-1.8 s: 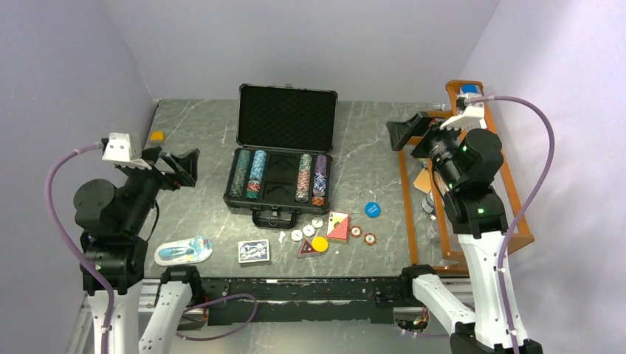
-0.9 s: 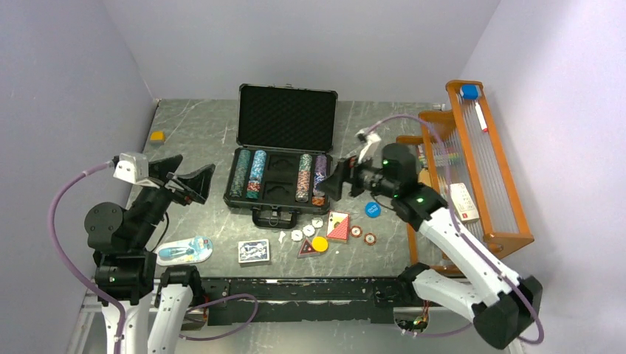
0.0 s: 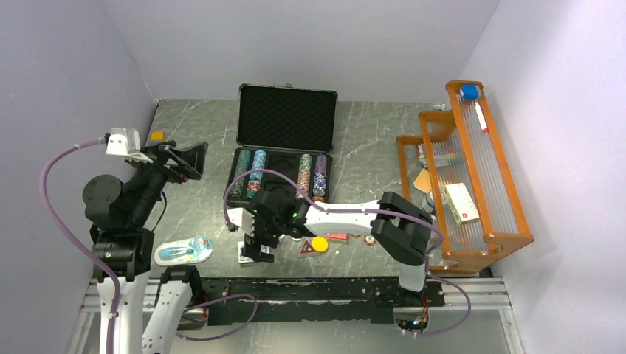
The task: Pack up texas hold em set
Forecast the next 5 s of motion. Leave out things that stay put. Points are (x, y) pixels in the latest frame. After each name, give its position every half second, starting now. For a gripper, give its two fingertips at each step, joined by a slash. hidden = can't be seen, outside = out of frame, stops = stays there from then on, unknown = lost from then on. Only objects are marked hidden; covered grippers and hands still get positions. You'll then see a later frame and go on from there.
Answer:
blue card deck: (254, 251) (254, 251) (258, 219) (265, 189) (268, 182) (268, 184) (266, 173) (274, 163) (284, 156) (283, 158) (281, 161)
robot's left gripper: (175, 140)/(204, 141) (176, 142)/(205, 141) (180, 146)/(207, 145) (224, 164)/(241, 165) (250, 180)/(260, 177) (258, 185)/(261, 183) (258, 172)/(259, 171) (266, 156)/(268, 155) (279, 156)/(281, 155) (276, 159)/(278, 158) (266, 158)/(281, 152)
robot's right gripper: (255, 260)/(256, 232) (259, 262)/(259, 239) (263, 251)/(265, 230) (267, 198)/(279, 180) (267, 195)/(277, 178) (265, 199)/(275, 182) (272, 187)/(292, 168) (290, 192)/(311, 181) (298, 196)/(320, 188) (302, 193)/(324, 187) (304, 192)/(327, 187)

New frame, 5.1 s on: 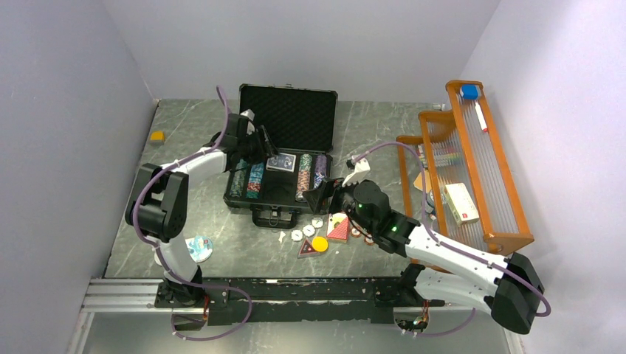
red card deck: (337, 227) (337, 227) (337, 227) (337, 227) (337, 227) hidden (325, 175) (310, 176) (290, 187) (287, 185) (274, 178)
robot's left gripper: (266, 159)/(278, 154) (271, 161)/(273, 160) (269, 160)/(279, 158) (248, 145)/(269, 143) (235, 161)/(257, 161) (236, 167)/(259, 166) (242, 164)/(266, 164) (278, 166)/(290, 166) (285, 183)/(291, 181) (283, 183)/(285, 183) (268, 177)/(271, 176)
robot's right gripper: (305, 192)/(328, 186) (307, 194)/(330, 189) (315, 196)/(341, 193) (326, 212)/(354, 211) (326, 226)/(353, 226) (330, 227)/(349, 229) (326, 199)/(346, 198) (297, 188)/(311, 174) (291, 199)/(300, 181) (289, 197)/(304, 174) (299, 185)/(322, 168)

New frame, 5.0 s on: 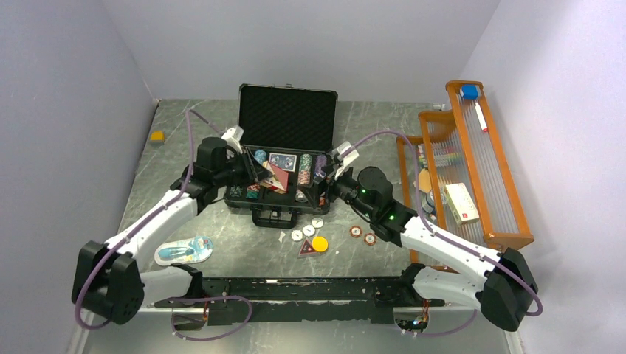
robot's left gripper: (268, 175)/(271, 174) (271, 183)/(275, 182) (267, 187)/(278, 184) (257, 184)/(268, 181) (266, 186)/(266, 186) (264, 185)/(270, 184) (240, 155)/(261, 155) (220, 149)/(245, 150) stops
robot's right gripper: (299, 184)/(321, 167) (300, 185)/(322, 170) (300, 185)/(322, 171) (300, 185)/(322, 170) (300, 184)/(323, 171) (303, 187)/(325, 176) (301, 209)/(325, 198) (299, 242)/(312, 235) (298, 247)/(312, 240) (291, 254)/(311, 242) (294, 255)/(311, 244)

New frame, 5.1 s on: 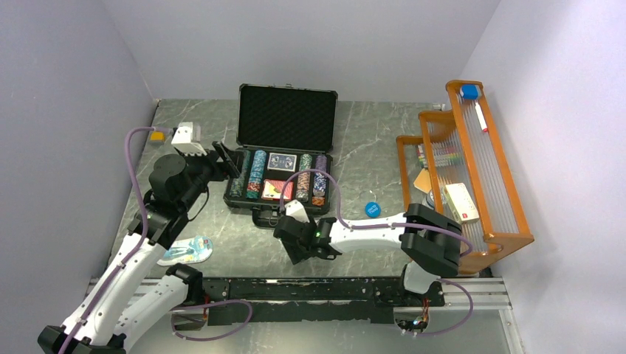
robot's left gripper: (220, 151)/(244, 151) (211, 153)/(236, 149) (205, 154)/(231, 149) stops
robot's right gripper: (295, 254)/(311, 244) (284, 212)/(303, 206) (278, 162)/(296, 161) (274, 163)/(291, 161) (271, 164)/(291, 157) (287, 157)/(311, 153) (335, 178)/(359, 180) (358, 192)/(383, 199) (361, 194)/(380, 201) (363, 192)/(378, 197) (335, 178)/(351, 180)

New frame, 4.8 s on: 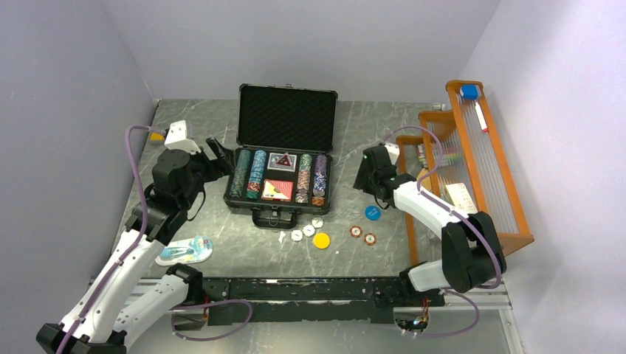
blue round button: (373, 212) (373, 212) (373, 212) (373, 212) (373, 212) (373, 212) (373, 212) (371, 212) (341, 187) (304, 162) (283, 159)
robot's right gripper: (359, 183)/(374, 188) (304, 177)/(321, 176) (271, 184)/(287, 180) (268, 187)/(288, 181) (300, 173)/(323, 172) (362, 198)/(386, 207) (366, 208)/(383, 215) (367, 205)/(380, 211) (358, 186)/(371, 191) (303, 157)/(316, 158) (276, 155)/(290, 154)

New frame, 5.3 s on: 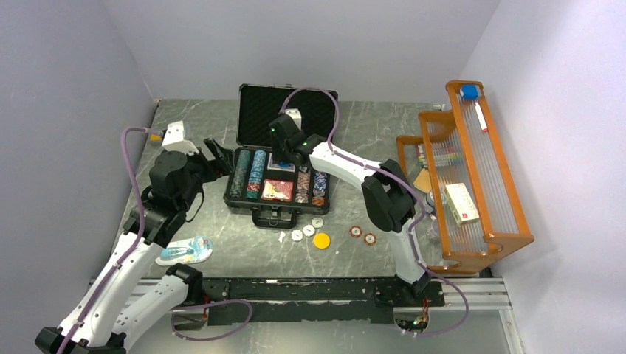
yellow round button: (322, 241) (322, 241) (322, 241) (322, 241) (322, 241) hidden hidden hidden hidden (279, 189) (279, 189)
robot's right gripper: (276, 157)/(291, 156) (278, 156)/(298, 154) (310, 192)/(334, 187) (305, 238)/(329, 225) (313, 245)/(329, 236) (314, 239)/(326, 232) (280, 191)/(295, 186) (273, 189)/(287, 185) (272, 190)/(287, 184) (277, 190)/(299, 183) (304, 218)/(322, 212)

